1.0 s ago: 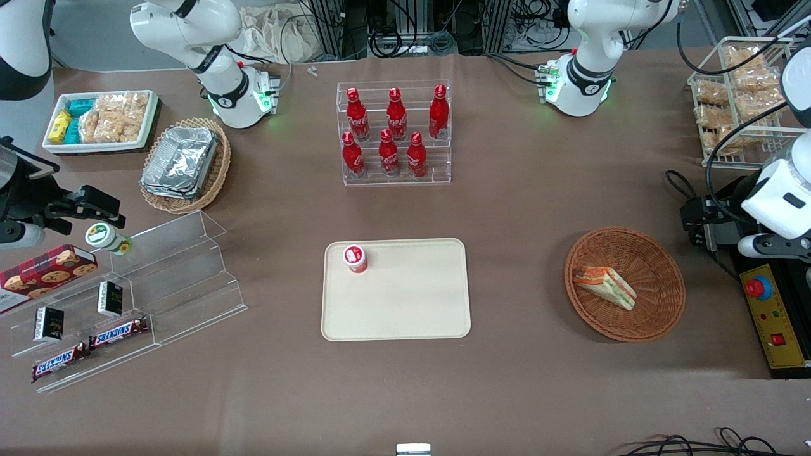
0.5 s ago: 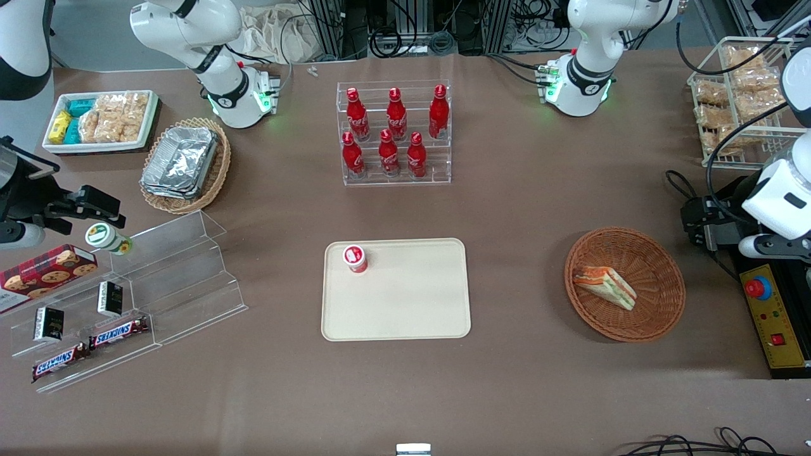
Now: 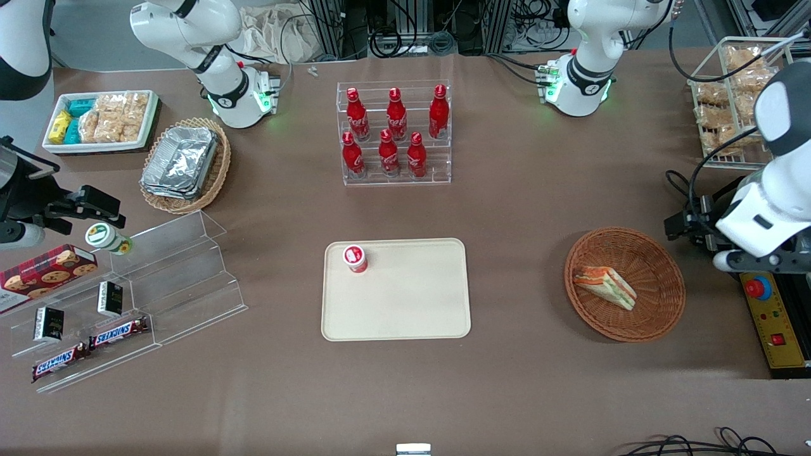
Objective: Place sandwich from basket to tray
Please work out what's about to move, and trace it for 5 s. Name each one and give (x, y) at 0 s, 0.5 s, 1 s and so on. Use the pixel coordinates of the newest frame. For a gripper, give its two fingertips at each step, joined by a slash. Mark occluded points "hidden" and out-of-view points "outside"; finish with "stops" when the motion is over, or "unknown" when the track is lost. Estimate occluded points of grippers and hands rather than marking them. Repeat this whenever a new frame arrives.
wrapped triangular sandwich: (606, 285) (606, 285) (606, 285) (606, 285) (606, 285) (607, 285) (614, 281) (630, 258) (604, 243) (548, 255) (492, 268)
gripper: (668, 239)/(717, 239) (640, 254)/(682, 246) (632, 273)/(663, 251) (614, 289)/(630, 258) (606, 292)/(619, 261) (605, 289)/(616, 264) (614, 282)/(616, 275) (638, 257)/(641, 251) (605, 234)/(610, 229) (530, 224)/(537, 222) (468, 241)/(474, 240)

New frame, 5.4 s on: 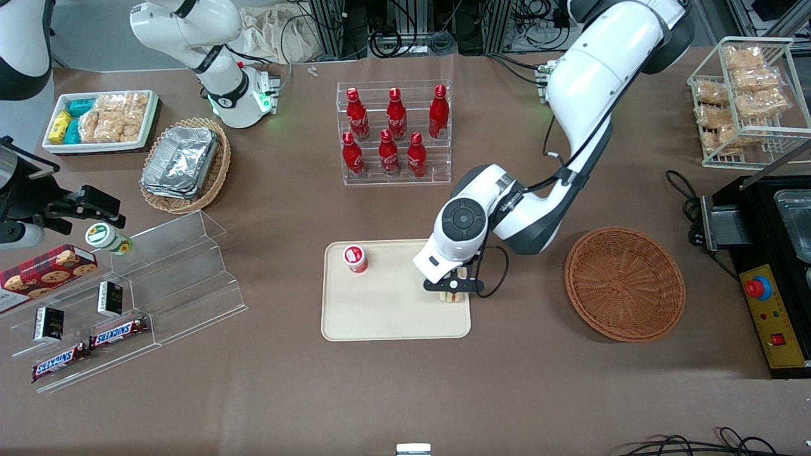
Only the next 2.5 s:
gripper: (447, 261)/(453, 261) (445, 267)/(452, 267) (441, 265)/(471, 266) (497, 243)/(540, 243) (592, 224)/(643, 228) (668, 213)/(725, 217)

